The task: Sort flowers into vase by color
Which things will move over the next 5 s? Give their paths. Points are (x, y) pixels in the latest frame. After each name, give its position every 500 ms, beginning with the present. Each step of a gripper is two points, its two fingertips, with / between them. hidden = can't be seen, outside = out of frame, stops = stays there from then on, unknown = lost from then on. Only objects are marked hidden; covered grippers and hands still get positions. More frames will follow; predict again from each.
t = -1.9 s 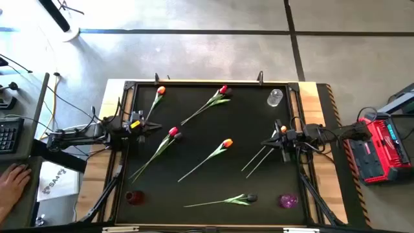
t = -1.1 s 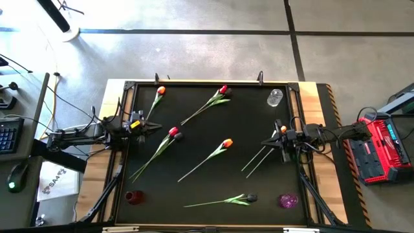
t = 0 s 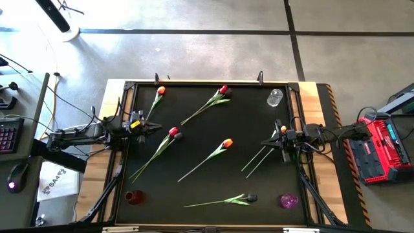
orange tulip: (151, 112) (151, 112) (151, 112) (151, 112) (151, 112) (151, 112) (151, 112) (157, 110) (166, 107) (175, 104) (199, 110)
left gripper: (162, 126)/(162, 127) (161, 122)/(161, 123) (160, 118)/(160, 119) (162, 114)/(162, 116) (165, 110)/(163, 116) (169, 108)/(161, 115) (164, 105)/(155, 109) (165, 102)/(158, 105) (173, 100)/(168, 102) (180, 98)/(179, 100) (202, 106)/(202, 107)
right gripper: (261, 142)/(261, 144) (264, 139)/(264, 141) (267, 135)/(267, 137) (284, 121)/(283, 124) (285, 110)/(283, 114) (270, 115)/(267, 121) (256, 120)/(255, 125) (246, 121)/(246, 125) (239, 119)/(238, 124) (231, 118)/(230, 123) (211, 104)/(208, 113)

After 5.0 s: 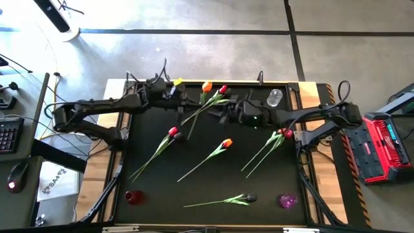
orange tulip: (199, 110) (202, 114) (204, 114) (227, 107) (268, 85) (286, 75) (287, 74) (283, 83) (280, 90) stops
left gripper: (202, 106)/(202, 107) (205, 109)/(205, 111) (207, 110)/(206, 115) (205, 111)/(205, 119) (205, 109)/(205, 117) (205, 108)/(205, 116) (205, 107)/(205, 115) (204, 107)/(204, 115) (203, 108)/(201, 116) (204, 124)/(199, 131) (205, 143)/(198, 150)
right gripper: (211, 104)/(208, 113) (208, 107)/(207, 111) (206, 108)/(206, 110) (228, 102)/(228, 104) (268, 86)/(268, 88) (285, 78)/(284, 80) (285, 76)/(285, 78) (279, 81)/(279, 83) (286, 66)/(285, 73) (284, 63)/(280, 69) (278, 63)/(272, 68)

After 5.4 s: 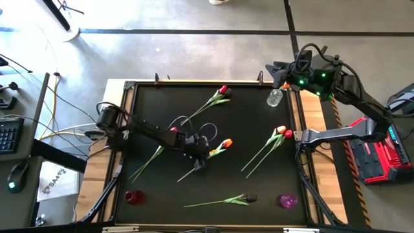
orange tulip: (207, 159) (207, 157) (209, 151) (218, 131) (220, 116) (222, 102) (222, 103) (223, 106) (265, 97) (289, 87) (299, 78)
left gripper: (206, 159)/(197, 164) (205, 157)/(199, 160) (205, 151)/(203, 153) (215, 133)/(214, 135) (219, 117)/(218, 119) (223, 102)/(222, 104) (223, 104)/(222, 106) (224, 104)/(223, 111) (221, 110)/(221, 117) (219, 108)/(220, 115) (219, 106)/(220, 114)
right gripper: (274, 62)/(266, 67) (273, 63)/(264, 68) (270, 67)/(262, 72) (260, 82)/(255, 88) (246, 87)/(241, 94) (232, 92)/(227, 100) (226, 98)/(223, 103) (226, 101)/(225, 103) (267, 94)/(266, 96) (290, 85)/(289, 87) (300, 78)/(298, 80)

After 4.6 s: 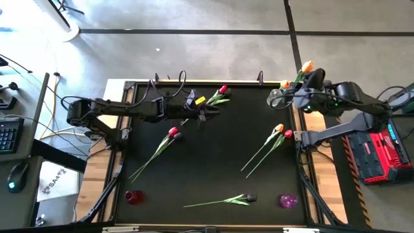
orange tulip: (293, 85) (301, 76) (299, 73) (298, 69) (296, 66) (294, 67) (293, 67) (293, 68) (291, 69) (288, 70) (285, 71)
right gripper: (294, 83)/(293, 85) (301, 76)/(299, 78) (299, 73)/(298, 75) (298, 69)/(297, 71) (297, 66)/(295, 68) (295, 67)/(294, 69) (294, 67)/(292, 69) (293, 67)/(292, 69) (291, 68)/(290, 70) (288, 69)/(287, 71) (286, 70)/(285, 72)

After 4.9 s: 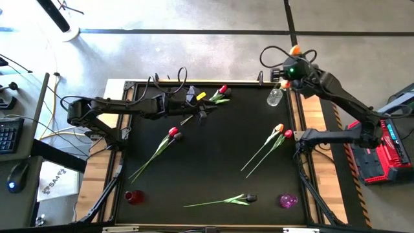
orange tulip: (286, 71) (283, 75) (280, 79) (278, 83) stops
left gripper: (217, 102)/(218, 109) (216, 102)/(217, 110) (216, 103)/(215, 110) (215, 103)/(214, 110) (209, 110)/(206, 116) (202, 117)/(197, 123) (196, 126)/(189, 131) (226, 131)/(220, 137) (246, 136)/(239, 141) (257, 144)/(249, 149) (248, 144)/(241, 149)
right gripper: (287, 69)/(285, 71) (284, 72)/(281, 75) (282, 74)/(278, 78) (279, 76)/(274, 82) (281, 69)/(275, 75) (283, 61)/(276, 68) (264, 82)/(260, 89) (269, 116)/(265, 124) (279, 119)/(275, 126) (281, 126)/(278, 135) (270, 137)/(269, 146)

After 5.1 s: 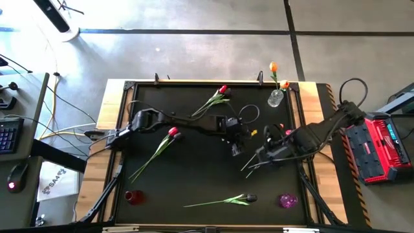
left gripper: (246, 143)/(239, 148) (237, 127)/(229, 133) (227, 115)/(219, 120) stops
right gripper: (267, 138)/(268, 148) (265, 157)/(268, 166) (263, 145)/(268, 153) (263, 140)/(269, 147) (264, 138)/(271, 144) (264, 137)/(271, 143) (264, 136)/(271, 142) (264, 138)/(271, 143) (264, 140)/(271, 144) (265, 140)/(268, 142) (260, 136)/(261, 137)

